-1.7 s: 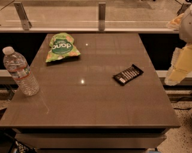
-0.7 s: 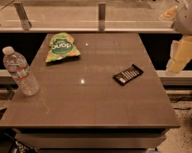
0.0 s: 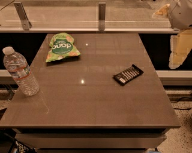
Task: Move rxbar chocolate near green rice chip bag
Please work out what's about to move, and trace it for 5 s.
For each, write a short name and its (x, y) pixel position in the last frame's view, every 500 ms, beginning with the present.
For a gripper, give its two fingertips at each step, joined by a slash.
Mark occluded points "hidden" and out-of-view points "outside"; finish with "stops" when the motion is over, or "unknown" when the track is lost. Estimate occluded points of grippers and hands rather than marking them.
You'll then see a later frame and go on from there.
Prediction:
robot gripper with yellow fingers: (152, 16)/(172, 68) (149, 18)/(175, 67) (143, 23)/(172, 68) (136, 29)/(166, 69) (127, 36)/(157, 71) (123, 43)/(155, 76) (120, 47)/(151, 78) (118, 50)/(147, 79) (116, 55)/(144, 84) (116, 61)/(142, 87) (117, 66)/(140, 87)

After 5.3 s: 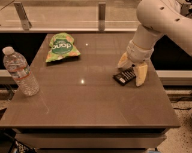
black rxbar chocolate bar: (128, 75) (129, 76) (131, 77) (130, 70) (130, 64) (128, 58) (127, 52) (124, 48) (120, 45) (114, 43) (107, 42)
robot gripper with yellow fingers: (118, 67)/(138, 86) (121, 69)/(136, 83) (124, 72)/(134, 81) (124, 65)/(133, 75) (124, 59)/(133, 69) (123, 53)/(131, 63) (122, 47)/(129, 57) (119, 43)/(126, 53) (116, 40)/(123, 50) (109, 37)/(116, 47) (102, 36)/(109, 46)

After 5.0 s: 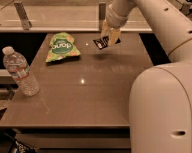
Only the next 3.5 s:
black rxbar chocolate bar: (107, 42) (99, 42) (95, 44) (94, 46) (95, 50) (94, 49) (92, 48) (91, 48)
robot gripper with yellow fingers: (102, 36)/(109, 46) (95, 37)/(102, 46) (89, 39)/(97, 48) (90, 42)/(97, 50) (90, 45)/(97, 53) (89, 45)/(96, 53) (88, 44)/(95, 52) (87, 44)/(93, 51)

